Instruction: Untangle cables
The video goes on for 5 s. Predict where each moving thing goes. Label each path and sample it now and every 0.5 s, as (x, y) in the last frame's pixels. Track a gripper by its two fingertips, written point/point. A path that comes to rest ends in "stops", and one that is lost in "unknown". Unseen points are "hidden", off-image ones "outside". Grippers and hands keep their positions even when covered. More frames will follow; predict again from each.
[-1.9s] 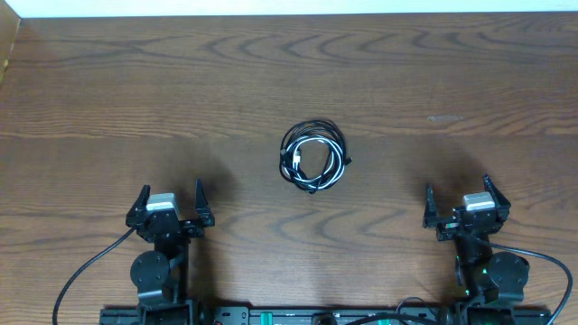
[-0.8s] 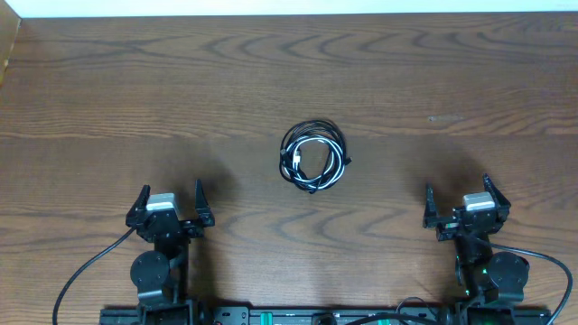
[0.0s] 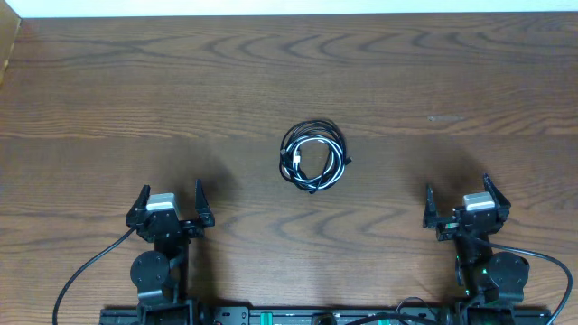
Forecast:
robot's left gripper: (151, 187)/(199, 183) (151, 187)/(199, 183) (151, 187)/(199, 183) (151, 187)/(199, 183) (151, 187)/(199, 183) (154, 186)/(203, 183) (166, 168)/(215, 173) (164, 137)/(212, 139) (185, 109)/(231, 111) (252, 113)/(286, 120) (294, 129)/(326, 141)
robot's right gripper: (427, 185)/(480, 176) (427, 185)/(480, 176) (427, 185)/(480, 176) (427, 185)/(480, 176) (427, 185)/(480, 176) (429, 184)/(481, 175) (428, 175)/(483, 163) (419, 145)/(471, 125) (407, 116)/(449, 98) (392, 113)/(424, 98) (390, 115)/(419, 102)

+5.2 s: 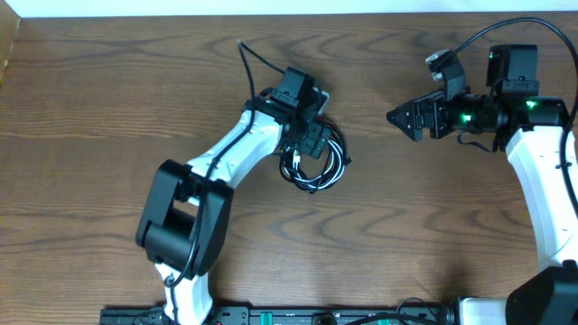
white cable: (314, 162) (314, 162) (317, 141) (320, 115) (319, 100) (312, 102) (309, 100) (306, 98) (306, 98) (316, 104) (297, 107)
thin black cable: (313, 156) (313, 156) (314, 141) (314, 122) (312, 115) (305, 125) (303, 127) (303, 128) (304, 130) (311, 139) (311, 141)
thick black cable: (313, 153) (313, 154) (312, 139) (310, 120) (307, 110) (301, 116) (298, 115) (295, 113) (295, 113) (303, 118) (293, 119)
robot's left gripper: (296, 130)/(324, 146) (303, 126)/(318, 143) (306, 131)/(316, 143) (310, 132)/(311, 133) (308, 101)/(310, 102) (309, 89)/(311, 89) (310, 88)/(312, 88) (291, 78)/(292, 77) (302, 83)/(303, 83) (312, 86)/(314, 86) (263, 97)/(265, 96)
robot's right gripper: (387, 116)/(417, 103) (385, 117)/(416, 103) (385, 118)/(416, 104) (385, 118)/(416, 105) (369, 105)/(393, 96) (348, 102)/(373, 94) (334, 102)/(348, 97) (340, 104)/(351, 102) (333, 98)/(347, 85) (332, 98)/(334, 95) (347, 105)/(347, 105)

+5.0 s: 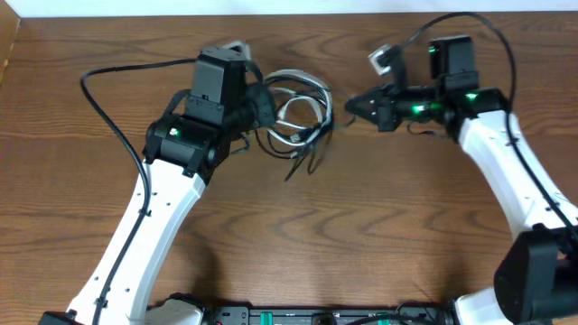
white cable: (297, 107) (282, 106) (306, 87) (308, 85) (309, 83) (305, 72) (292, 66) (270, 82) (275, 149) (308, 118) (311, 116)
thin black cable: (311, 141) (337, 112) (316, 124) (313, 118) (311, 112) (330, 107) (350, 106) (365, 124) (354, 181) (364, 171) (362, 167)
thick black cable: (293, 119) (285, 111) (296, 98) (298, 93) (300, 88) (294, 78) (283, 70) (267, 77) (275, 144) (303, 118) (305, 117)
robot's left gripper: (263, 97)/(265, 96) (240, 103)/(242, 103) (299, 71)/(301, 71) (309, 66)/(311, 66) (312, 52)/(313, 52) (312, 47)/(314, 47) (247, 25)/(248, 24) (206, 35)/(207, 34) (261, 106)/(263, 106) (307, 76)/(308, 76) (310, 75)/(311, 75)
robot's right gripper: (347, 105)/(347, 105) (405, 88)/(405, 88) (417, 108)/(441, 112) (366, 100)/(385, 96) (334, 110)/(352, 106) (341, 109)/(341, 109) (405, 123)/(405, 123) (450, 146)/(450, 146) (438, 144)/(448, 148) (380, 114)/(398, 111) (328, 131)/(344, 119)

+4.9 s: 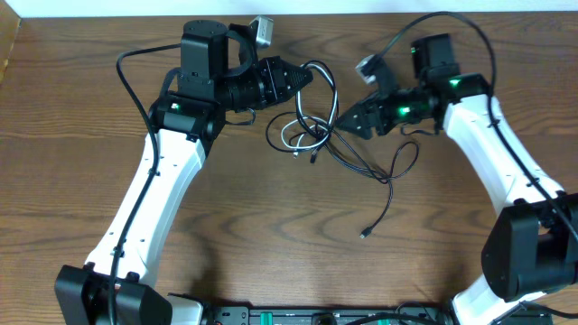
white cable: (311, 116) (311, 116) (312, 115) (313, 114) (309, 106) (290, 136) (303, 132) (298, 86) (294, 84) (287, 74) (292, 54)
thin black cable: (362, 167) (362, 167) (366, 144) (370, 121) (388, 92) (400, 125) (387, 140) (349, 125) (328, 125) (332, 127) (340, 134)
thick black cable: (305, 117) (305, 117) (307, 117) (308, 117) (306, 110) (286, 137) (300, 135) (286, 93) (281, 95) (277, 86) (286, 66)
robot's left gripper: (309, 75)/(311, 75) (310, 75)/(311, 75) (307, 93)/(308, 92) (293, 113)/(295, 113) (251, 119)/(252, 119) (242, 126)/(244, 126) (282, 110)/(284, 110) (291, 53)/(293, 53) (284, 36)/(285, 36) (275, 22)/(276, 22) (259, 27)/(260, 26)
robot's right gripper: (334, 125)/(350, 113) (333, 143)/(348, 132) (342, 129)/(342, 129) (338, 95)/(338, 95) (469, 49)/(469, 49) (502, 88)/(502, 88) (447, 91)/(478, 96) (375, 106)/(401, 92) (325, 116)/(344, 93) (299, 125)/(308, 104) (337, 105)/(337, 105)

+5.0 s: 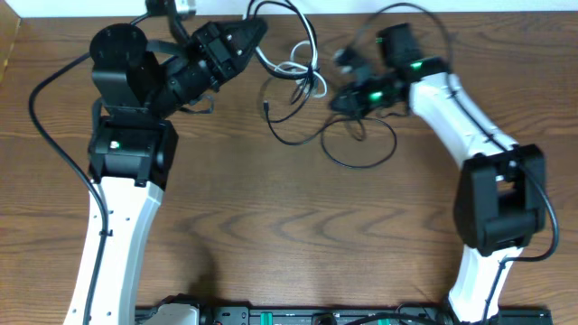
white cable: (292, 54) (280, 90) (331, 125) (336, 123) (338, 122) (342, 122) (336, 120) (331, 112) (342, 116) (336, 130) (329, 145)
thin black cable: (340, 134) (402, 135) (423, 146) (424, 147) (424, 148) (425, 149) (424, 148) (419, 148) (422, 151) stops
thick black cable: (286, 66) (277, 95) (335, 132) (337, 133) (337, 132) (336, 131) (327, 131) (315, 116) (294, 118) (292, 128) (291, 137)
robot's left gripper: (259, 27)/(260, 26) (209, 93)/(211, 92) (266, 134)/(281, 130) (287, 99)/(307, 97) (341, 113)/(359, 110) (356, 115)/(361, 114) (342, 122)/(343, 122) (288, 95)/(289, 95) (203, 112)/(205, 112) (131, 146)/(133, 145) (177, 136)/(205, 124)
robot's right gripper: (337, 105)/(337, 105) (418, 111)/(418, 111) (416, 113)/(416, 113) (406, 115)/(406, 115) (407, 114)/(407, 114) (407, 113)/(407, 113) (411, 113)/(411, 113) (417, 116)/(417, 116) (441, 129)/(441, 129) (457, 129)/(462, 131) (412, 114)/(438, 118)

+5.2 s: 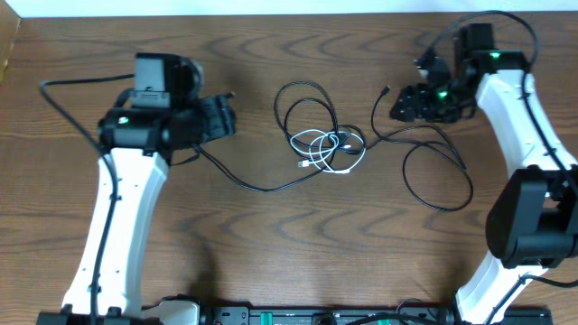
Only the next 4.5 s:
white cable: (327, 151) (326, 151) (322, 152) (330, 142) (349, 123) (354, 123) (357, 125) (352, 123) (344, 114) (321, 125)
thick black cable: (290, 141) (290, 141) (287, 144) (290, 148) (306, 142) (311, 140) (313, 137) (311, 129) (294, 112) (268, 121)
robot's left gripper: (207, 124)/(237, 115) (267, 115)/(292, 111) (273, 116)/(297, 112) (301, 106)/(324, 104) (303, 108)/(327, 103) (308, 102)/(333, 91) (315, 111)/(332, 99) (312, 106)/(313, 105) (227, 79)/(228, 79) (118, 110)/(119, 109)
robot's right gripper: (390, 115)/(416, 116) (361, 127)/(377, 125) (351, 142)/(351, 142) (348, 109)/(348, 109) (348, 107)/(348, 107) (348, 108)/(348, 108) (349, 109)/(349, 109) (374, 102)/(374, 102) (423, 102)/(423, 102) (427, 127)/(427, 127)

